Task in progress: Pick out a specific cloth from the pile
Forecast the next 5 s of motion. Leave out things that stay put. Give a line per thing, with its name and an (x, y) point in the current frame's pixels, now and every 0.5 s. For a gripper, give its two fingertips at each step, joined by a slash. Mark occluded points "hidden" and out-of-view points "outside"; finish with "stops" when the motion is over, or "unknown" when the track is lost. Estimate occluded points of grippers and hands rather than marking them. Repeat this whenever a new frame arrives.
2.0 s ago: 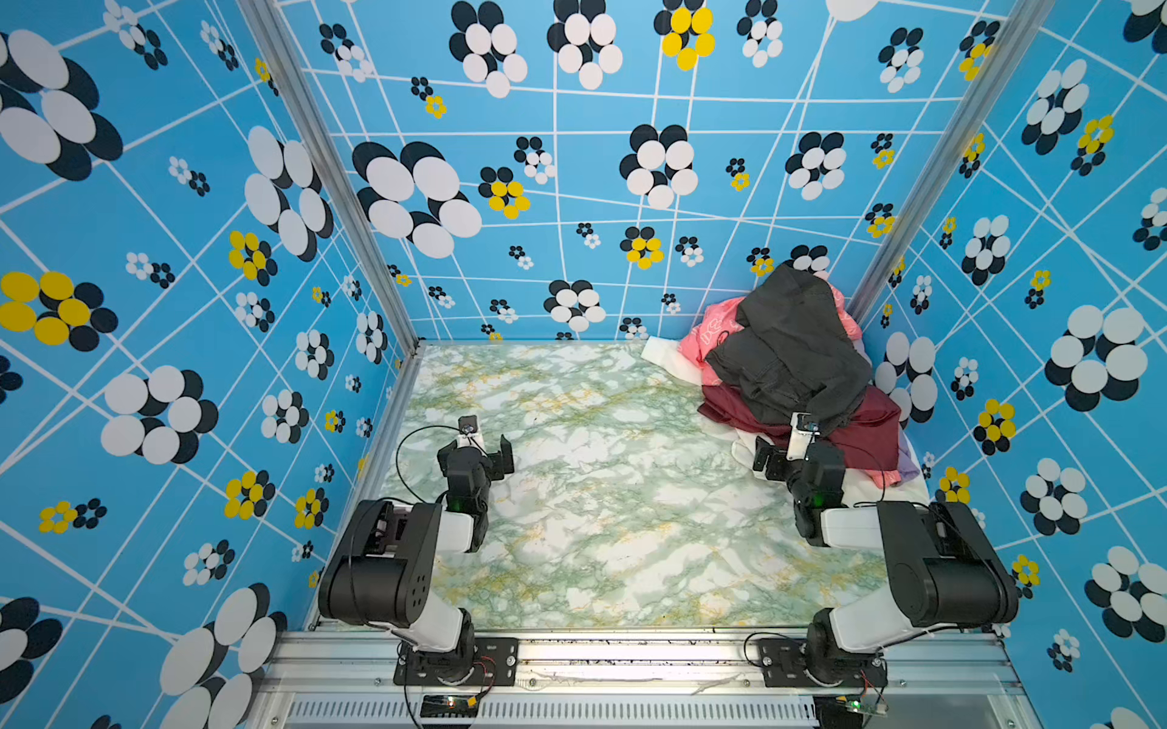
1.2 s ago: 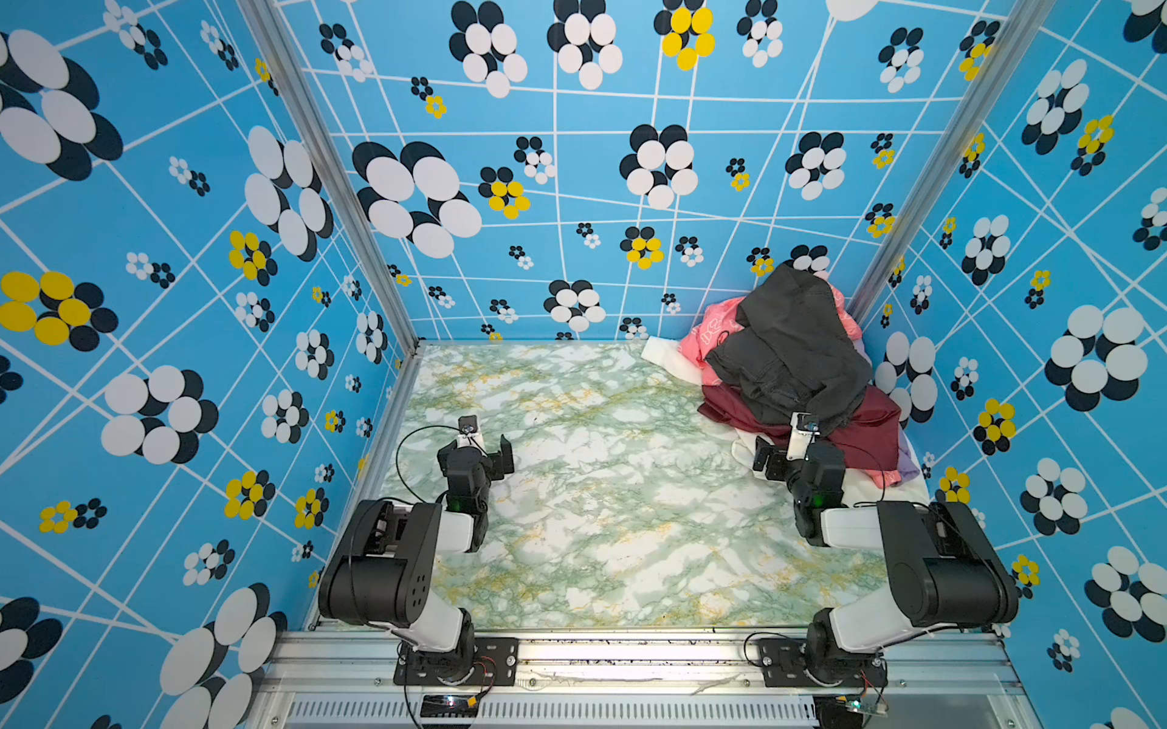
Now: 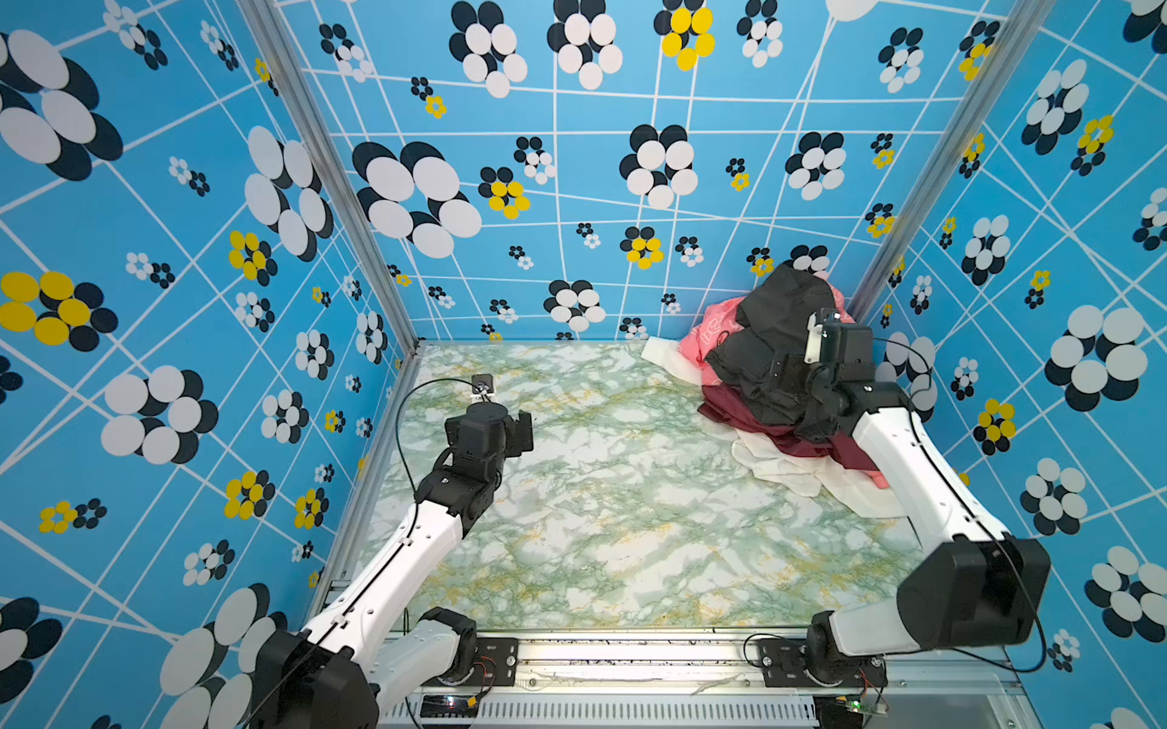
robot's left gripper: (469, 417)/(520, 414) (490, 434)/(540, 433) stops
robot's right gripper: (774, 364)/(816, 369) (752, 394)/(784, 394) (754, 398)/(785, 398) (774, 389)/(775, 389) (814, 382)/(819, 382) (793, 362)/(833, 368) (722, 396)/(757, 392) (709, 402)/(744, 396) (710, 414)/(742, 404) (723, 413)/(736, 408) (733, 407)/(733, 407)

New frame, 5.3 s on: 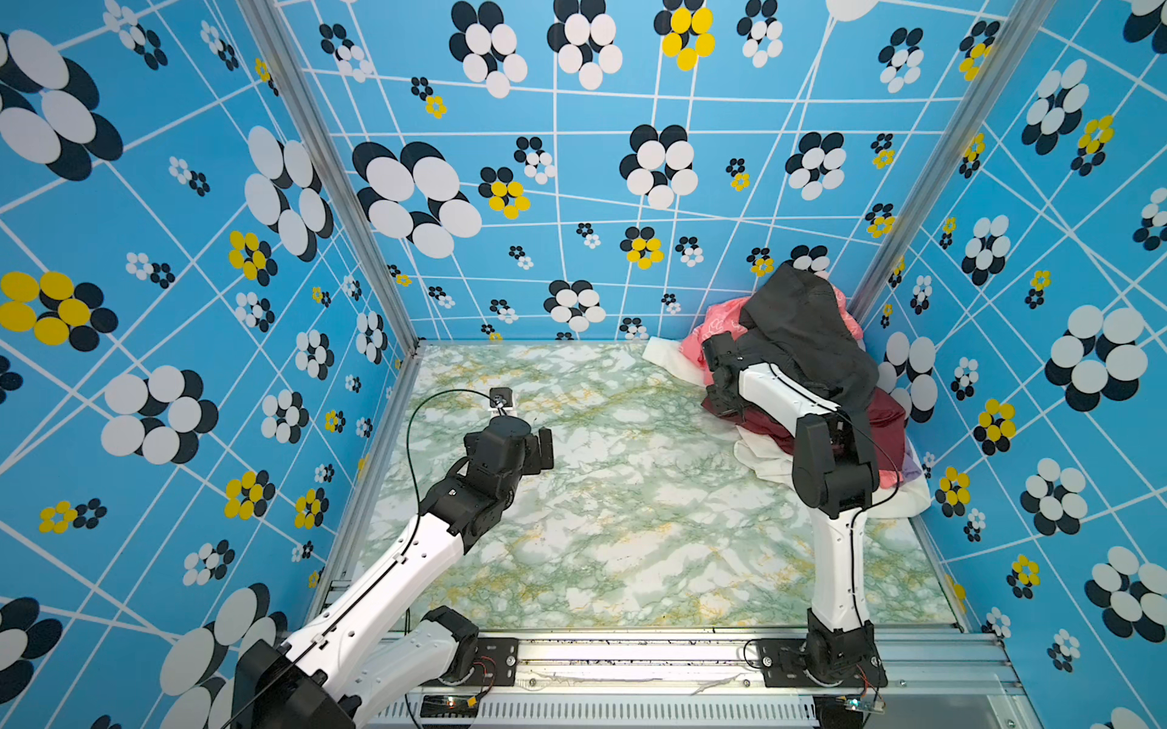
maroon shirt: (817, 421) (814, 409) (812, 398) (807, 383) (794, 359) (746, 336) (673, 314) (622, 328) (591, 403) (602, 454) (602, 465)
dark grey garment: (804, 348) (800, 346) (795, 344) (788, 353) (781, 378) (783, 376) (788, 368) stops
robot's left gripper: (492, 433)/(543, 431) (481, 433)/(534, 429) (476, 436)/(529, 432) (475, 436)/(529, 432) (473, 438)/(526, 433) (469, 441)/(523, 436) (460, 445)/(515, 439) (446, 454)/(502, 445) stops
robot's right gripper: (736, 401)/(737, 401) (763, 356)/(764, 356) (806, 319)/(807, 319) (832, 291)/(833, 291) (842, 266)/(843, 266) (808, 220)/(809, 220) (667, 201)/(667, 201) (609, 185)/(609, 185) (538, 277)/(538, 277) (562, 404)/(576, 403) (603, 404)/(644, 396)

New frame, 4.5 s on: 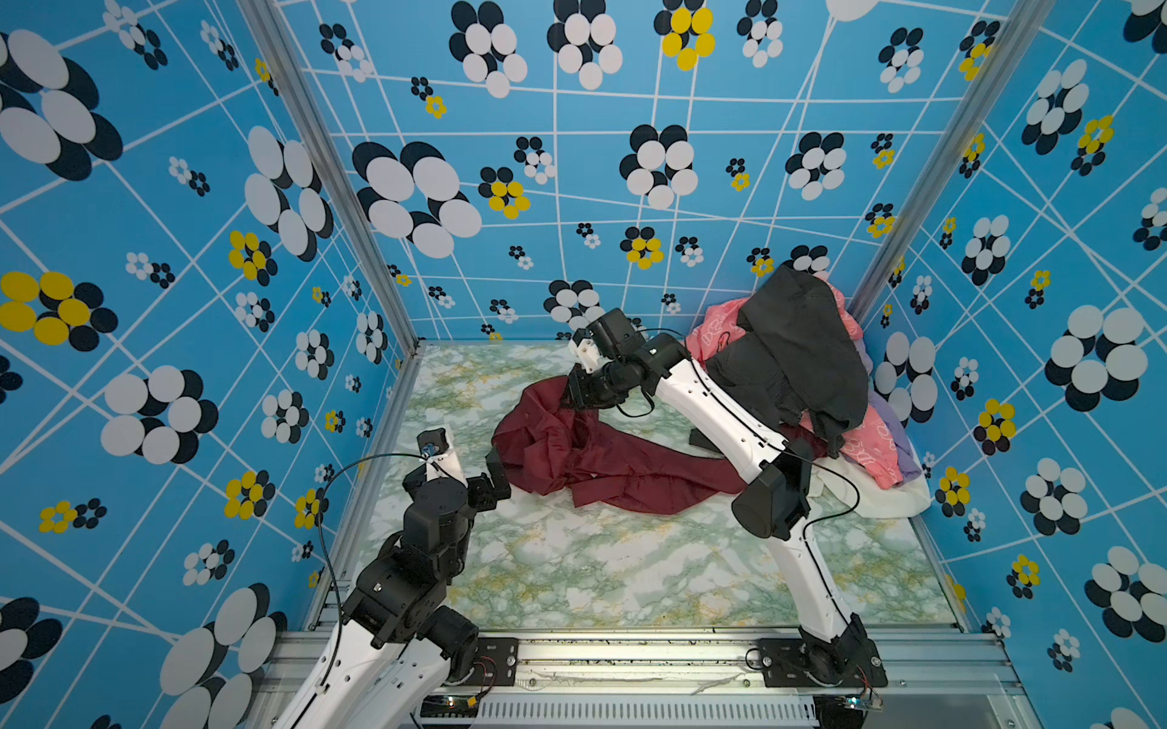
maroon shirt: (602, 454) (602, 465) (602, 465) (602, 465) (602, 465) (606, 463) (613, 460) (620, 456) (601, 458) (576, 460) (557, 454)
robot's right gripper: (562, 404)/(576, 403) (603, 404)/(644, 396) (711, 455)/(749, 463) (710, 466)/(749, 476) (702, 471)/(735, 479) (707, 475)/(708, 476) (700, 462)/(700, 462) (685, 401)/(685, 401) (601, 367)/(601, 367) (556, 436)/(556, 436) (566, 475)/(567, 475)

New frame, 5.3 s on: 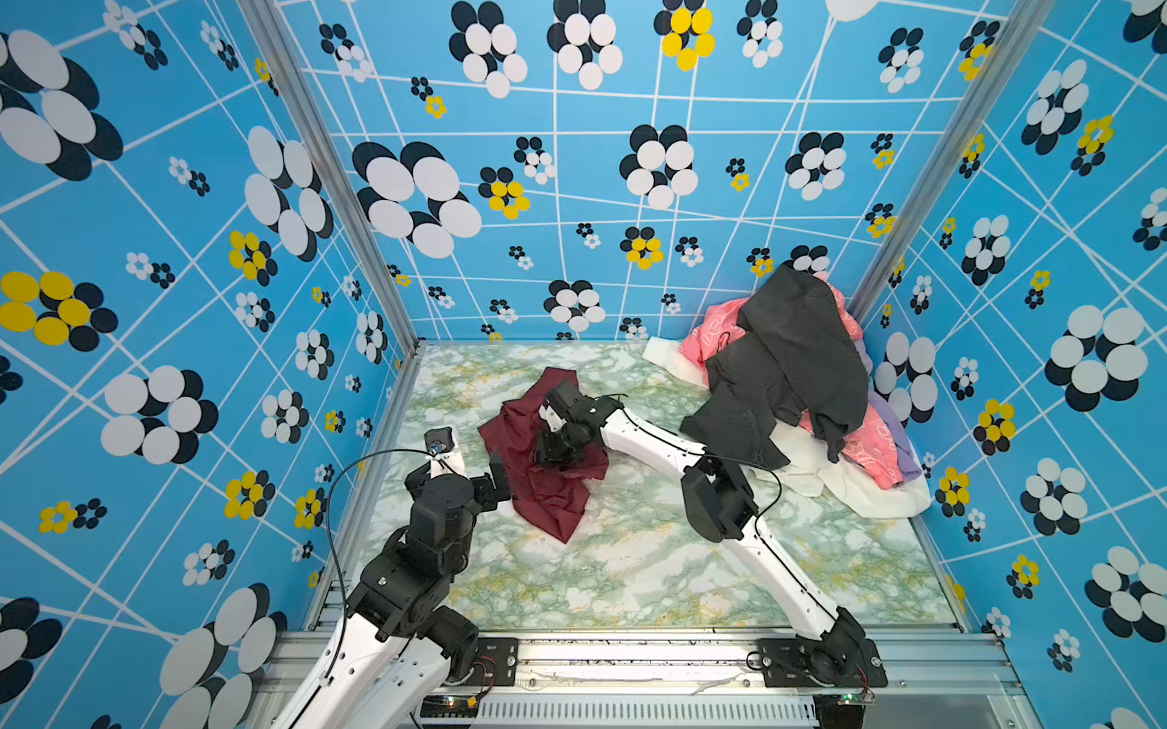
maroon shirt: (545, 450) (519, 441) (511, 428) (514, 425) (514, 425) (514, 425) (497, 414) stops
robot's left gripper: (439, 459)/(497, 451) (431, 458)/(489, 449) (428, 455)/(487, 444) (430, 454)/(488, 444) (424, 456)/(483, 445) (428, 451)/(486, 441) (425, 451)/(484, 441) (424, 450)/(484, 439) (450, 432)/(508, 431) (437, 452)/(485, 445) (443, 442)/(488, 435)
robot's right gripper: (538, 462)/(539, 462) (497, 451)/(501, 452) (488, 427)/(494, 432) (474, 426)/(482, 431) (498, 384)/(508, 386) (550, 437)/(563, 439) (520, 429)/(531, 433) (537, 419)/(558, 422) (669, 399)/(708, 396) (760, 451)/(807, 456) (774, 442)/(818, 450)

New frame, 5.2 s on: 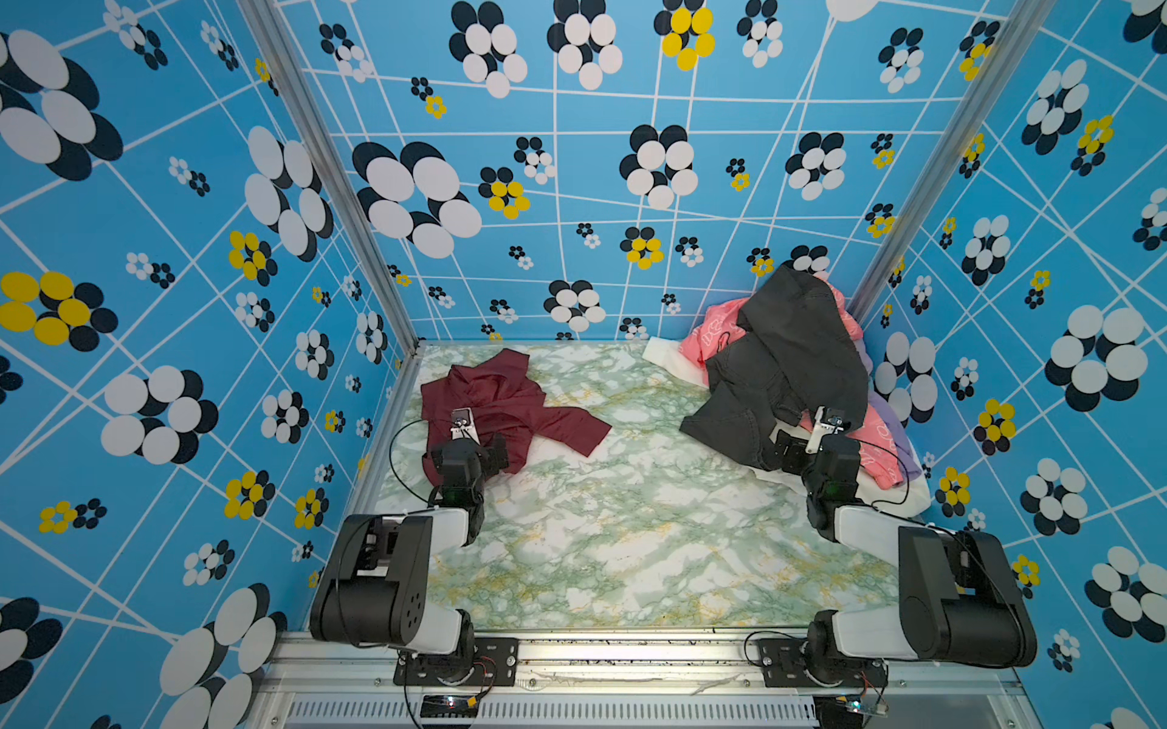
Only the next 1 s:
robot's right gripper: (780, 433)/(823, 443) (759, 439)/(800, 442) (757, 438)/(799, 441)

